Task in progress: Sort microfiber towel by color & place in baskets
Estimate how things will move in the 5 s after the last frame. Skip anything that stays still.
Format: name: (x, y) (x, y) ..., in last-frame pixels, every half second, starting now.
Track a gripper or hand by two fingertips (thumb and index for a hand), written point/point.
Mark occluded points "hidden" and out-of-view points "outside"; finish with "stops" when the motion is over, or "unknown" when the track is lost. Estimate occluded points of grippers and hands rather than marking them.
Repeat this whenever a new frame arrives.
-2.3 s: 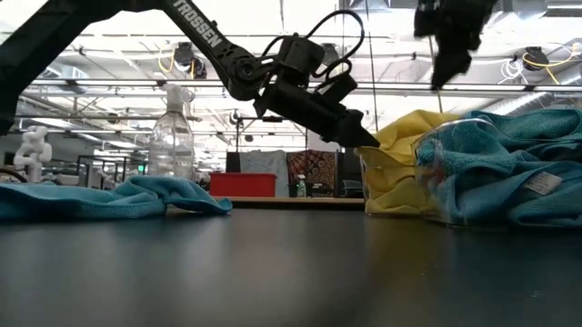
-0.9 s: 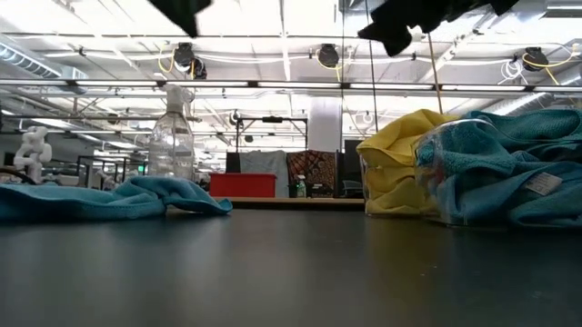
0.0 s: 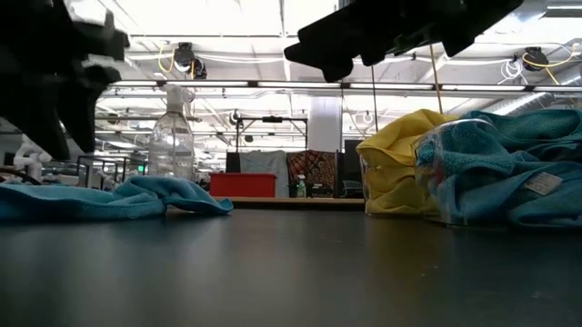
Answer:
blue microfiber towel: (107, 199) (108, 199) (109, 199) (115, 199) (146, 185) (187, 150) (201, 113) (199, 88) (249, 77) (322, 76) (394, 89)
robot's left gripper: (91, 151)/(66, 158) (101, 200)/(83, 210) (114, 215)/(106, 219) (111, 222)/(109, 222) (169, 163)/(169, 163) (226, 47)/(226, 47) outside outside outside (249, 27)/(238, 22) (255, 41)/(244, 38)
robot's right gripper: (297, 36)/(284, 52) (291, 15)/(279, 35) (296, 5)/(281, 27) (298, 4)/(282, 26) (287, 14)/(277, 35) (261, 20)/(257, 47) (232, 14)/(225, 49) (198, 27)/(197, 47) (206, 42)/(206, 42) (306, 31)/(305, 31) (425, 49)/(425, 49)

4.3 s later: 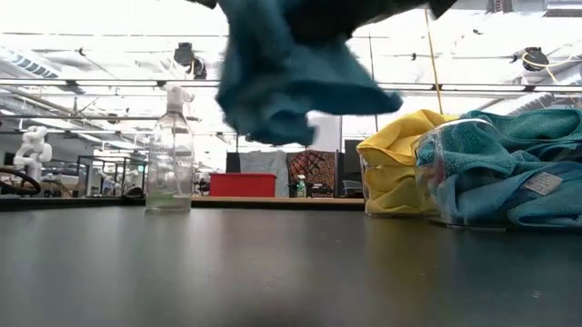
blue microfiber towel: (293, 71) (365, 84) (437, 96) (509, 109) (514, 151) (511, 141) (507, 122) (506, 116) (506, 120) (506, 128) (508, 139)
human hand: outside outside outside outside outside (175, 170)/(171, 180) (246, 185)/(239, 197) outside outside outside outside
robot's left gripper: outside (253, 43)/(242, 39) (259, 36)/(249, 31) (260, 38)/(250, 34) (262, 80)/(251, 79) (266, 79)/(255, 78) (267, 81)/(257, 80) (269, 80)/(259, 79) (271, 83)/(262, 82) stops
robot's right gripper: (261, 34)/(261, 34) (378, 33)/(378, 33) (480, 86)/(480, 86) (481, 131)/(481, 131) (498, 192)/(498, 192) (499, 194)/(493, 193) (488, 126)/(471, 132) (494, 96)/(476, 108) (495, 87)/(484, 94) (484, 123)/(484, 123) (490, 169)/(490, 169)

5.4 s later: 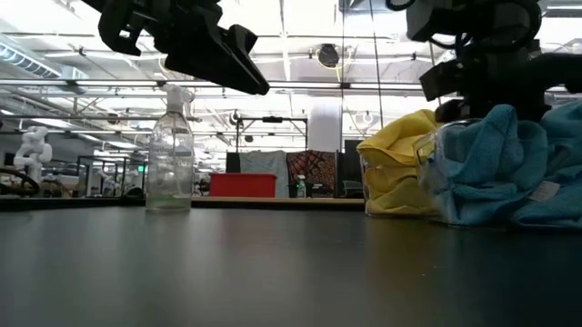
blue microfiber towel: (511, 144) (506, 131) stops
yellow microfiber towel: hidden hidden hidden hidden hidden hidden hidden (68, 104) (108, 111) (148, 117) (180, 121)
robot's left gripper: (266, 90)/(256, 89) (260, 98)/(250, 97) (185, 103)/(169, 99) (6, 117)/outside outside outside outside outside outside outside outside
robot's right gripper: (503, 174)/(496, 174) (491, 82)/(471, 94) outside/(441, 11) (435, 0)/(409, 24) (432, 11)/(402, 37) outside/(410, 5) outside outside (263, 9)/(259, 31) (232, 21)/(238, 37) (224, 22)/(227, 40)

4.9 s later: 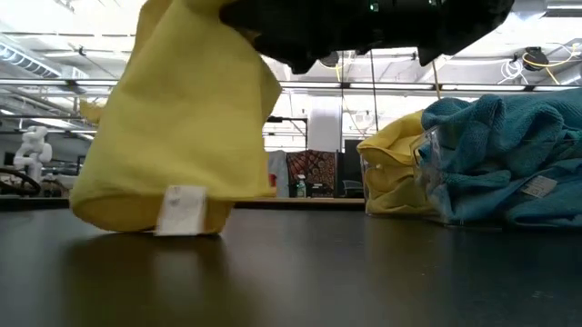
yellow microfiber towel: (180, 123) (180, 116) (230, 103) (326, 88) (401, 103) (419, 121) (420, 142) (420, 142) (420, 143) (419, 145) (417, 150)
robot's left gripper: outside outside outside (224, 37)/(198, 33) (208, 83)/(180, 81) (214, 92)/(189, 90) (215, 105)/(190, 100) stops
robot's right gripper: (223, 14)/(227, 33) (226, 37)/(227, 40) (251, 56)/(251, 56) (331, 28)/(331, 28) (412, 73)/(412, 73) (452, 116)/(452, 116) (454, 165)/(454, 165) (462, 190)/(462, 190) (461, 171)/(461, 169) (451, 125)/(451, 129) (423, 108)/(421, 112)

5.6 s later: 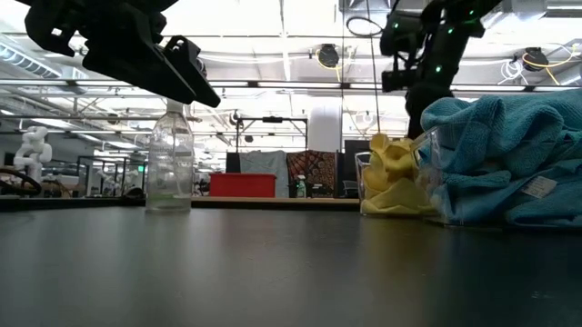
yellow microfiber towel: (415, 155) (418, 163) (421, 168) (424, 163) stops
clear basket of yellow towels: (412, 184) (418, 184) (423, 184) stops
robot's left gripper: (218, 102)/(192, 97) (217, 103)/(190, 98) (216, 104)/(189, 99) (216, 104)/(188, 98) (180, 131)/(137, 119) (137, 143)/(74, 118) outside outside outside outside (41, 197)/(40, 197)
robot's right gripper: (407, 148)/(407, 148) (414, 189)/(414, 189) (421, 175)/(421, 175) (421, 125)/(422, 127) (448, 123)/(449, 125) (447, 138)/(448, 137) (453, 112)/(452, 119) (446, 81)/(446, 94) (443, 78)/(443, 91) (444, 77)/(443, 91) (435, 50)/(428, 73)

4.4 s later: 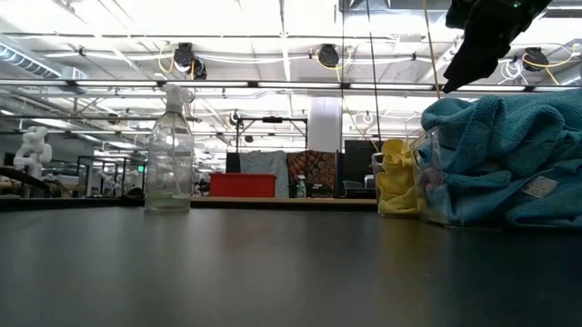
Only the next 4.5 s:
teal microfiber towel: hidden hidden (184, 156) (223, 118) (261, 79) (302, 54) (347, 49) (391, 45) (442, 80) (456, 121)
robot's left gripper: outside outside (204, 107)/(203, 107) (268, 70)/(268, 70) (286, 36)/(286, 36) (288, 12)/(288, 11) outside (282, 45)/(272, 32) (276, 90)/(264, 80) (281, 131)/(269, 126)
robot's right gripper: (444, 77)/(443, 91) (437, 58)/(431, 79) (422, 18)/(407, 48) outside/(336, 11) (293, 48)/(292, 59) (280, 43)/(281, 54) (283, 53)/(283, 54) (360, 47)/(360, 47) (451, 103)/(451, 103) (463, 153)/(463, 153)

